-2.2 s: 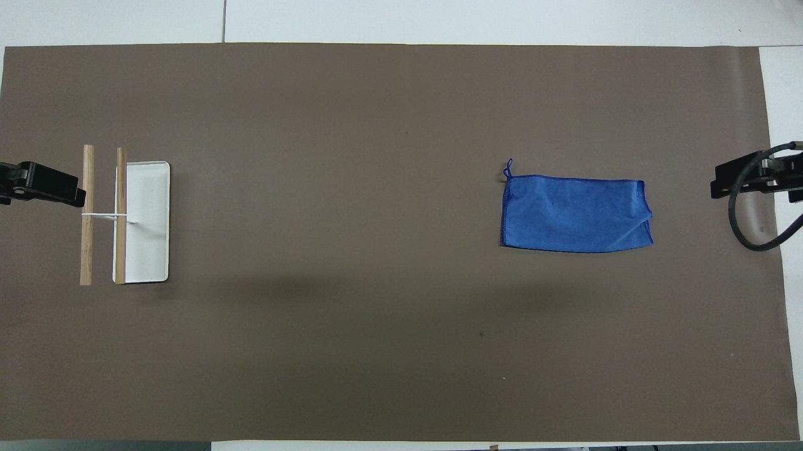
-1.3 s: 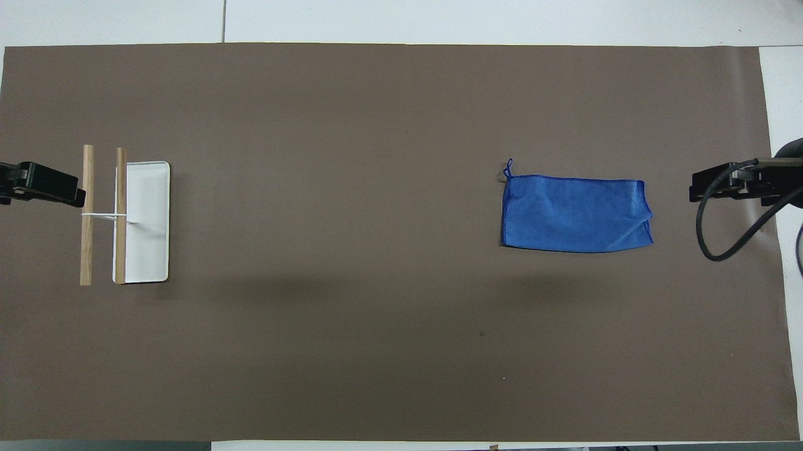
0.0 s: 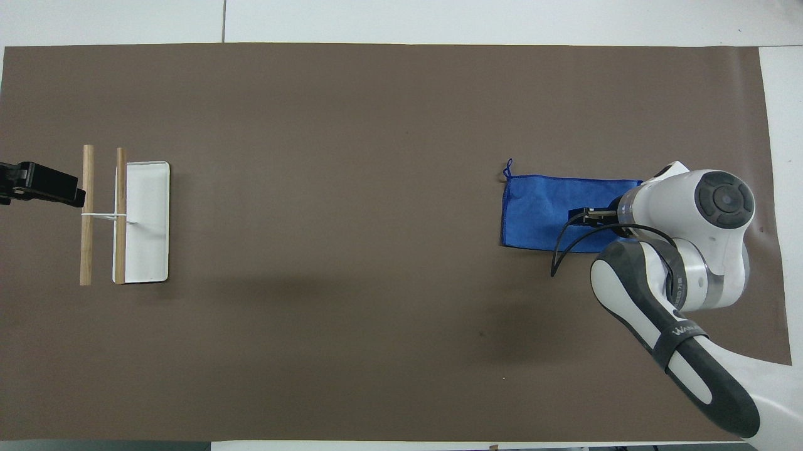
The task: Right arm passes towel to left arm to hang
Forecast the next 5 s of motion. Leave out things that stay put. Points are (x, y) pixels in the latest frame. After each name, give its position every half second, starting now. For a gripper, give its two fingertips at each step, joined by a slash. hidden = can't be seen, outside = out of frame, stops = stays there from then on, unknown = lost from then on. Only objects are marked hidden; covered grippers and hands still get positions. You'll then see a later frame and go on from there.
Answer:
blue towel: (577, 214) (578, 214) (581, 215) (575, 198) (525, 171) (409, 157) (304, 164) (256, 170) (232, 180) (223, 189) (223, 189)
robot's left gripper: (73, 198)/(3, 197) (73, 198)/(3, 197) (73, 198)/(3, 197) (73, 198)/(3, 197) (73, 198)/(3, 197) (73, 198)/(3, 197) (73, 198)/(3, 197) (85, 198)/(18, 207) (135, 189)/(81, 229) (171, 151)/(152, 215) (210, 160)/(202, 218)
robot's right gripper: (619, 222)/(575, 220) (612, 224)/(574, 222) (598, 218)/(593, 218) (590, 201)/(588, 201) (518, 170)/(515, 169) (402, 149)/(399, 147) (304, 146)/(302, 143) (257, 159)/(255, 155) (248, 161)/(246, 158) (238, 170)/(236, 167) (238, 170)/(236, 167)

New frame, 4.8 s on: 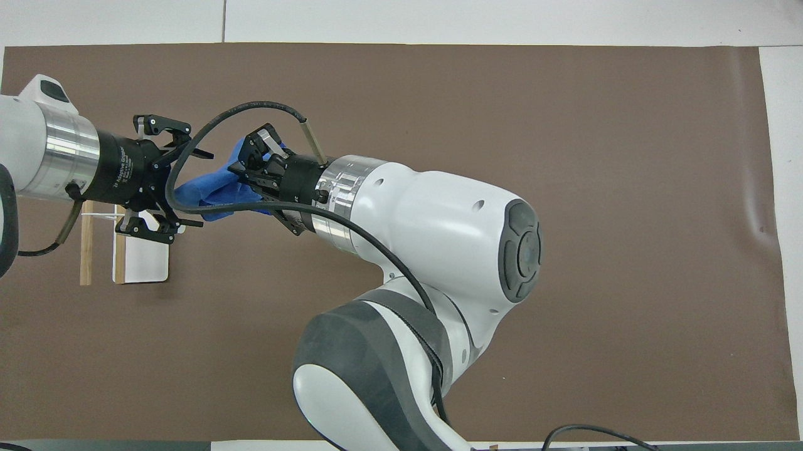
blue towel: (223, 189) (226, 185) (231, 178) (218, 190) (181, 165) (135, 170) (110, 179) (102, 183) (100, 187) (100, 187) (108, 186)
robot's left gripper: (202, 157)/(193, 219) (213, 173)/(210, 203) (208, 176)/(208, 177) (193, 165)/(192, 166) (129, 142)/(129, 143) (82, 145)/(82, 146) (48, 160)/(48, 161) (28, 184)/(28, 185) (20, 190)/(20, 191) (32, 196)/(32, 197) (50, 212)/(50, 213)
robot's right gripper: (238, 170)/(236, 167) (239, 170)/(237, 166) (248, 161)/(246, 158) (341, 124)/(314, 89) (508, 102)/(463, 76) (633, 130)/(575, 123) (781, 193)/(710, 183) (780, 200)/(709, 189) (775, 202)/(704, 189) (768, 201)/(698, 190) (768, 201)/(697, 190)

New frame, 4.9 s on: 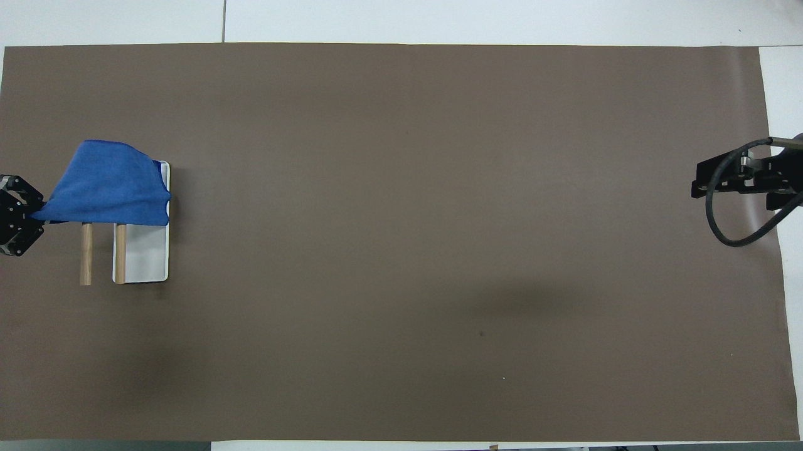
robot's left gripper: (51, 209)/(51, 210) (33, 207)/(33, 208) (27, 205)/(28, 211) outside/(0, 209) (26, 104)/(15, 159) (128, 115)/(86, 151) (116, 141)/(55, 158) (93, 165)/(28, 174) (81, 177)/(16, 183) (83, 182)/(18, 188) (85, 189)/(19, 196)

